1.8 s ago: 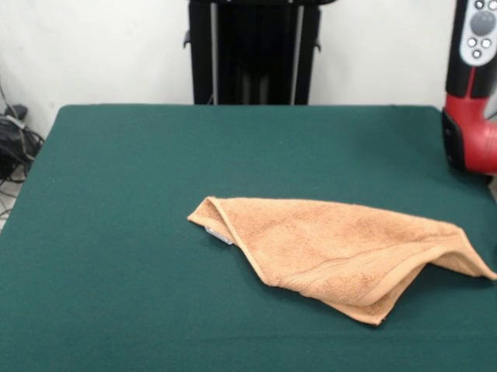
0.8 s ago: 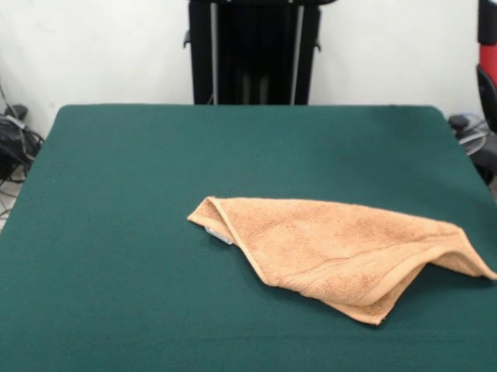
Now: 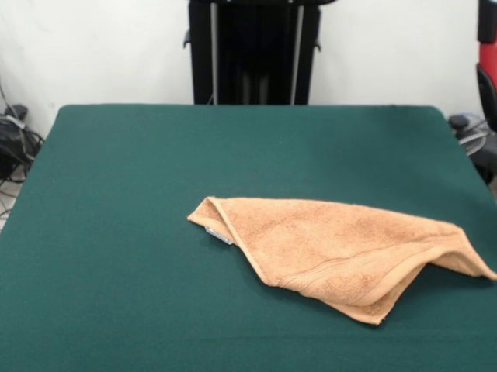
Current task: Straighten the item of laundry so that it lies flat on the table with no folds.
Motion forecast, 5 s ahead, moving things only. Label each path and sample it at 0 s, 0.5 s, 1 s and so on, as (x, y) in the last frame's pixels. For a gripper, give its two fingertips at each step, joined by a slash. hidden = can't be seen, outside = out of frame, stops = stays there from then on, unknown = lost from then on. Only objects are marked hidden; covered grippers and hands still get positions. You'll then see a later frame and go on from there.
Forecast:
robot gripper: outside (495, 323)/(495, 341) (474, 329)/(495, 349) (456, 326)/(491, 351) (429, 313)/(469, 344) (411, 295)/(447, 330) (422, 289)/(459, 323) (433, 285)/(469, 317) (431, 269)/(462, 301) (421, 243)/(448, 277) (415, 228)/(442, 262)

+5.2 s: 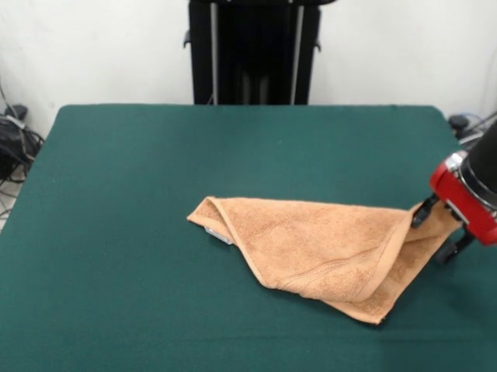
robot gripper: (414, 226)/(442, 260) (413, 224)/(442, 258) (419, 221)/(448, 256) (424, 214)/(455, 249) (429, 207)/(461, 243) (424, 211)/(456, 248) (417, 219)/(448, 254) (411, 224)/(440, 256) (405, 226)/(433, 258) (407, 232)/(426, 253) (411, 238)/(424, 252)

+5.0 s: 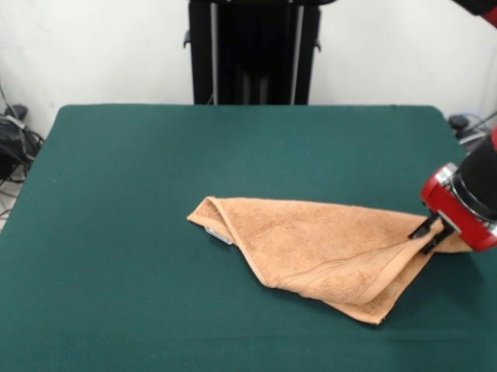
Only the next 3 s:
robot gripper: (411, 238)/(424, 252) (414, 243)/(427, 258) (426, 252)/(436, 268) (417, 237)/(427, 254) (407, 235)/(414, 252) (403, 231)/(407, 245) (400, 227)/(404, 241)

